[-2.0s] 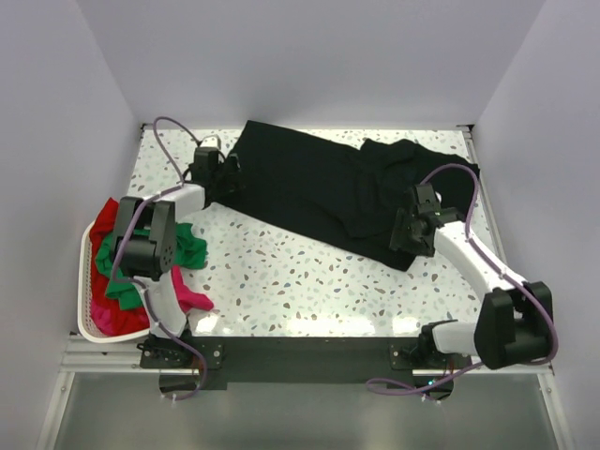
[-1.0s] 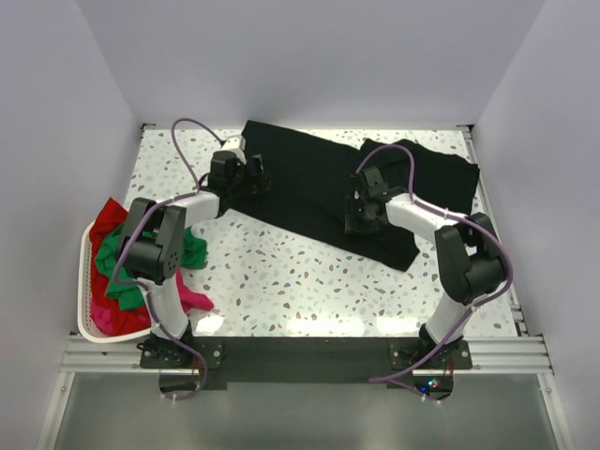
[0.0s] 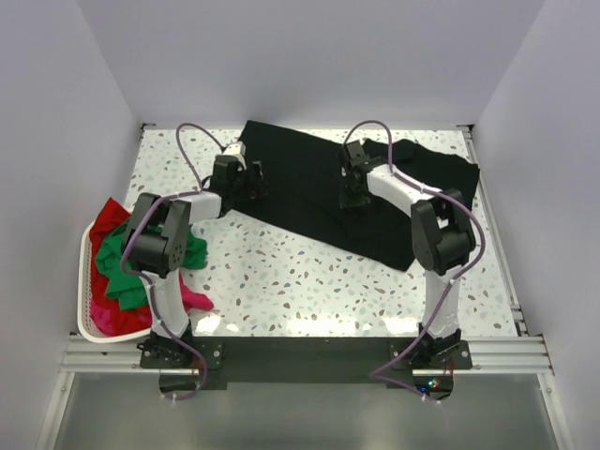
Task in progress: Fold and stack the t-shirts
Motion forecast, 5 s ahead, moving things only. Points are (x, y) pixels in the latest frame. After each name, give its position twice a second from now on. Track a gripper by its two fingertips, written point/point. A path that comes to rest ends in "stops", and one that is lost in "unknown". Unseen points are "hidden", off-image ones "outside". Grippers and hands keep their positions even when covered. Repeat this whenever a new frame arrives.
robot's right gripper: (344, 209)/(351, 209) (346, 229)/(360, 227) (347, 239)/(359, 238) (354, 236)/(355, 236) (352, 219)/(353, 219) (350, 206)/(351, 206) (349, 198)/(352, 197) (345, 182)/(359, 179) (351, 218)/(372, 216) (352, 224)/(372, 223) (356, 191)/(376, 191)

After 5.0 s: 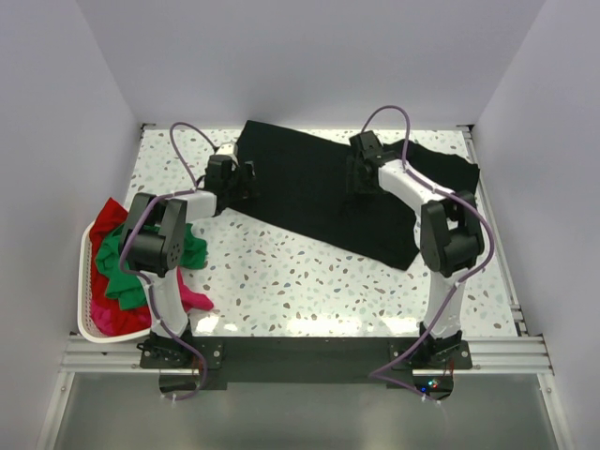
large black t-shirt: (326, 192) (326, 192) (326, 192) (320, 202) (315, 215) (313, 220) (313, 220) (311, 233) (311, 240) stops
robot's left gripper: (230, 189)/(257, 186) (226, 188)/(253, 185) (234, 184)/(259, 179) (225, 196)/(247, 184) (211, 217)/(233, 203) (221, 194)/(244, 183) (228, 202)/(251, 192) (221, 216)/(244, 206) (216, 215)/(240, 204) (218, 178)/(243, 169) (216, 175)/(241, 167)
robot's right gripper: (356, 191)/(376, 191) (360, 201)/(381, 201) (356, 224)/(377, 224) (350, 235)/(371, 235) (345, 259)/(366, 258) (340, 237)/(365, 236) (340, 242)/(362, 241) (340, 256)/(361, 255) (345, 253)/(371, 253) (381, 176)/(402, 181) (390, 172)/(405, 177)

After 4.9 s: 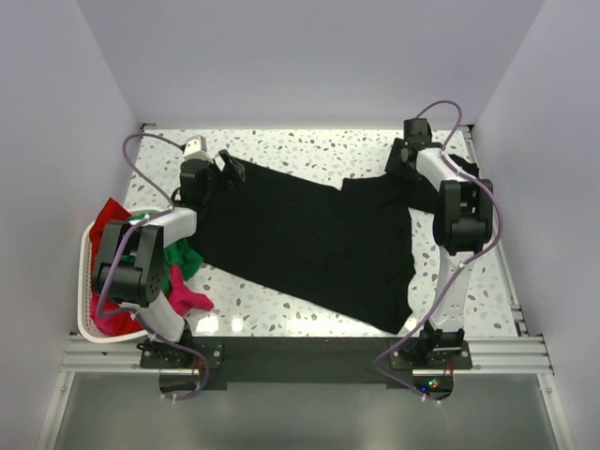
large black t-shirt: (311, 241) (311, 241) (311, 241) (311, 241) (311, 241) (311, 241) (311, 241) (311, 240) (313, 238) (320, 224) (318, 226)
robot's left gripper: (217, 175)/(242, 167) (216, 175)/(242, 167) (216, 175)/(242, 167) (213, 166)/(239, 159) (214, 155)/(230, 153) (218, 156)/(232, 155) (224, 156)/(235, 155) (230, 156)/(231, 156) (231, 156)/(231, 156) (239, 141)/(239, 141) (226, 146)/(226, 146)
robot's right gripper: (390, 172)/(406, 177) (387, 169)/(400, 172) (390, 171)/(394, 172) (392, 173)/(392, 173) (392, 167)/(392, 167) (390, 167)/(390, 167) (390, 167)/(390, 167) (390, 169)/(390, 169) (393, 162)/(393, 162) (401, 138)/(401, 138) (407, 165)/(407, 165)

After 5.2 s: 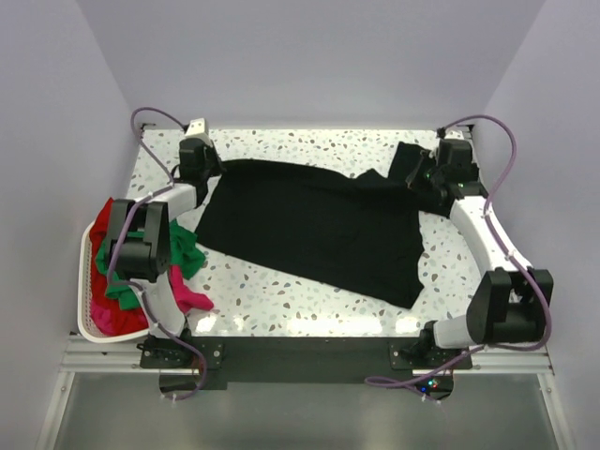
large black t-shirt: (317, 229) (315, 237) (313, 243) stops
robot's left gripper: (219, 159)/(219, 159) (207, 171)/(207, 171) (191, 191)/(206, 185) (188, 180)/(214, 171) (208, 186)/(232, 180) (212, 187)/(236, 182) (212, 187)/(236, 182) (212, 187)/(236, 182) (212, 187)/(236, 182) (212, 187)/(236, 182) (224, 189)/(246, 184)
robot's right gripper: (408, 179)/(408, 179) (407, 215)/(407, 215) (395, 237)/(398, 238) (372, 235)/(387, 237) (351, 212)/(365, 214) (344, 220)/(355, 220) (348, 229)/(348, 229) (335, 237)/(335, 237) (322, 251)/(330, 250) (341, 231)/(361, 231) (400, 216)/(420, 223)

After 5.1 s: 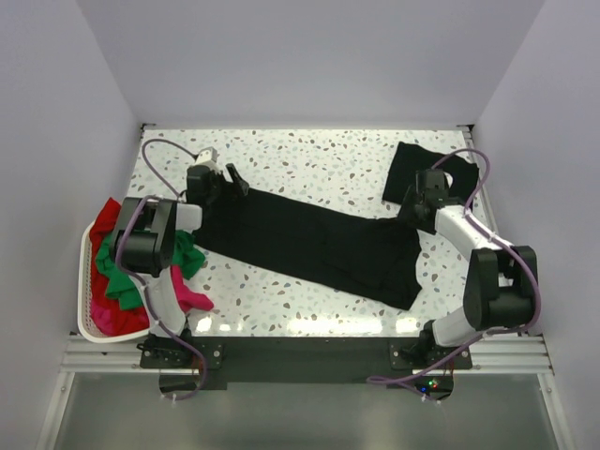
large black t-shirt: (312, 245) (312, 245) (312, 245) (312, 245) (312, 245) (313, 244) (309, 241) (299, 232) (294, 222) (299, 224) (303, 228)
robot's left gripper: (226, 189)/(247, 184) (225, 186)/(245, 179) (222, 186)/(243, 177) (219, 185)/(241, 175) (222, 183)/(248, 175) (233, 206)/(259, 199) (225, 215)/(250, 206) (217, 233)/(241, 221) (226, 240)/(251, 229) (250, 259)/(275, 252) (249, 271)/(275, 267)
robot's right gripper: (402, 220)/(420, 226) (407, 223)/(419, 228) (411, 228)/(413, 229) (416, 230)/(416, 230) (407, 216)/(423, 221) (374, 231)/(391, 235) (355, 227)/(371, 230) (331, 207)/(347, 208) (312, 178)/(330, 179) (317, 165)/(336, 167) (317, 165)/(336, 167)

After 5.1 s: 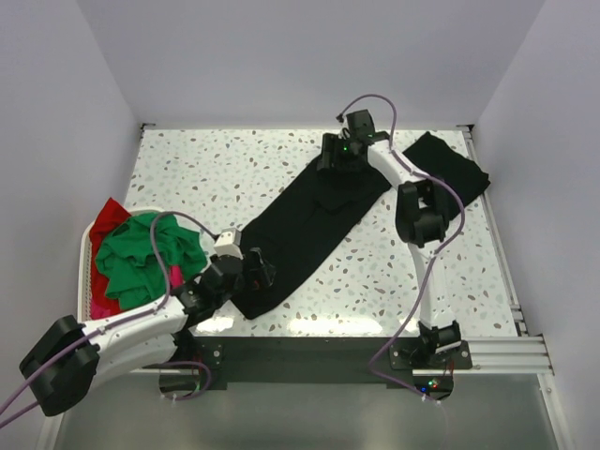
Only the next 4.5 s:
robot's left gripper: (246, 272)/(274, 269) (247, 272)/(275, 270) (250, 277)/(278, 276) (277, 284)/(303, 289) (296, 290)/(319, 300) (270, 265)/(298, 272) (237, 271)/(265, 272) (239, 274)/(266, 277) (239, 275)/(266, 278) (239, 285)/(266, 289)
robot's right gripper: (318, 169)/(337, 171) (322, 183)/(343, 185) (319, 182)/(338, 183) (309, 168)/(329, 168) (308, 167)/(330, 166) (327, 174)/(351, 171) (326, 273)/(345, 270) (322, 307)/(336, 304) (325, 316)/(334, 314) (333, 316)/(333, 316)

